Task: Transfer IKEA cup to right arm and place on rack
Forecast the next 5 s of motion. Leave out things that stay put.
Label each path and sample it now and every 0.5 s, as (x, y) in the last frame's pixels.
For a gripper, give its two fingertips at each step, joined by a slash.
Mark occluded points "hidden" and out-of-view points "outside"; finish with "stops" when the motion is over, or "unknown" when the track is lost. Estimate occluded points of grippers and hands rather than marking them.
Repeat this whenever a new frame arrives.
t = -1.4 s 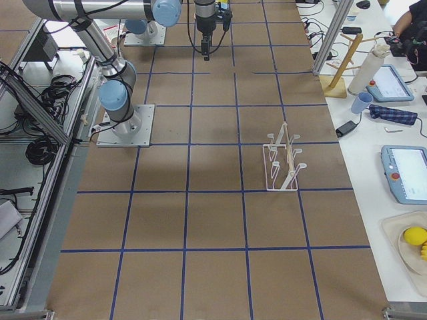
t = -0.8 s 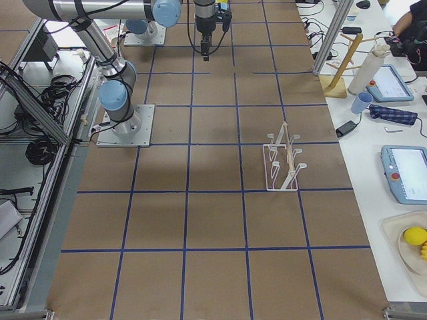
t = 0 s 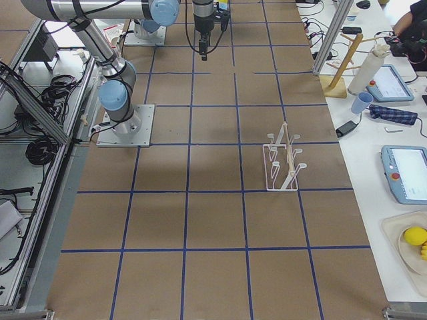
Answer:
robot's right gripper: (208, 47)/(204, 60) (206, 37)/(203, 53) (207, 11)/(204, 31) outside/(204, 14) outside/(208, 9) outside/(212, 6) stops

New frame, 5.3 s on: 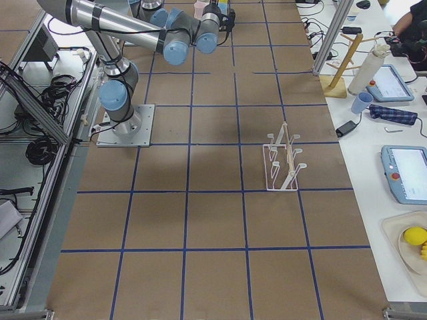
robot's left gripper: outside outside outside (216, 3)/(215, 2) (213, 3)/(213, 3) (209, 3)/(209, 2) (209, 2)/(208, 1) (208, 2)/(208, 1) (208, 2)/(208, 1) (208, 2)/(208, 2) (209, 7)/outside

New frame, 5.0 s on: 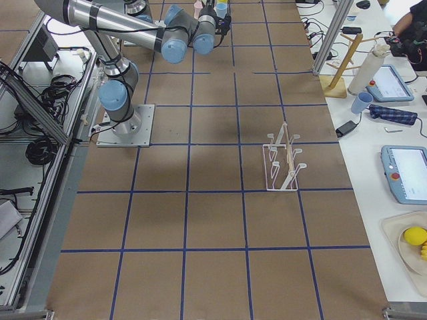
white cup: hidden (220, 5) (225, 25) (231, 49) (237, 72) (245, 89) (254, 106) (262, 123) (266, 131) (267, 135) (268, 138)
robot's left gripper: (209, 7)/outside (213, 2)/outside (216, 8)/outside (219, 19)/(222, 5) (224, 29)/(228, 20) (227, 28)/(230, 27) (229, 0)/(229, 8) outside outside outside outside
robot's right gripper: outside/(211, 7) (223, 2)/(219, 15) (227, 17)/(223, 33) (231, 39)/(232, 53) (238, 62)/(242, 74) (249, 87)/(254, 97) (257, 101)/(261, 112) (264, 113)/(268, 124) (267, 120)/(272, 132) (268, 124)/(272, 135) (269, 130)/(273, 141)

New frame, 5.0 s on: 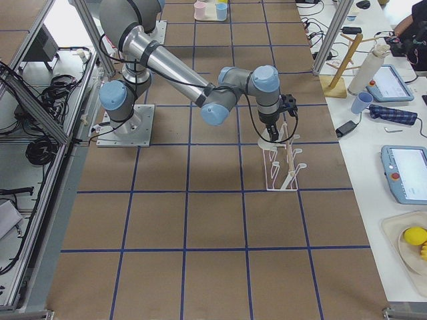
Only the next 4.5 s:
robot's right gripper: (270, 130)/(274, 142) (270, 131)/(273, 143) (269, 133)/(272, 144) (268, 129)/(272, 146) (262, 116)/(266, 134) (239, 73)/(238, 90) (221, 48)/(219, 62) (213, 44)/(211, 58) stops

